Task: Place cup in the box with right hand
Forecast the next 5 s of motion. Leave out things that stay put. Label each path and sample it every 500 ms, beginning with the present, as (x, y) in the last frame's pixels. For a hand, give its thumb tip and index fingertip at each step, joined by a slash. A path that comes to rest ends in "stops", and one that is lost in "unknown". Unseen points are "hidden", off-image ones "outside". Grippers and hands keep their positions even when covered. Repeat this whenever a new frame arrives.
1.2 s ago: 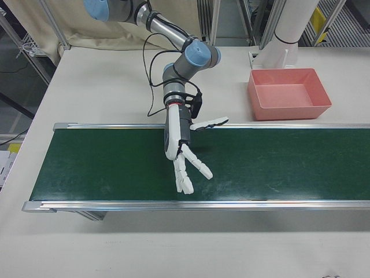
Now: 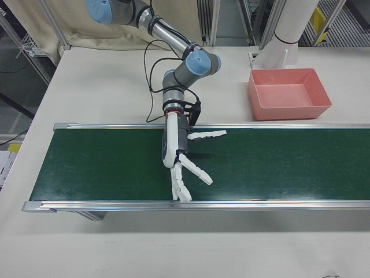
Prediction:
blue plastic cup: hidden hidden hidden hidden hidden (369, 157) (354, 157) (326, 157) (293, 157) (261, 156) (228, 156)
five-fingered robot hand: (225, 133)/(211, 183) (226, 131)/(211, 183) (227, 129)/(212, 181) (227, 127)/(212, 179) (228, 129)/(214, 180) stops

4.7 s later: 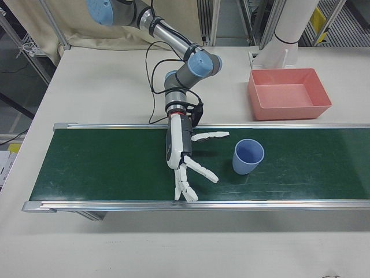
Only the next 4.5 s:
blue plastic cup: (248, 156) (214, 155) (212, 145) (219, 131) (255, 96) (297, 59) (297, 60) (298, 60) (293, 65) (281, 81)
five-fingered robot hand: (229, 134)/(217, 181) (228, 132)/(216, 181) (228, 127)/(224, 166) (230, 122)/(235, 147) (262, 90)/(273, 106) (303, 49)/(317, 65) (304, 40)/(321, 65) (305, 32)/(325, 65) (301, 30)/(321, 71) (283, 43)/(299, 86)

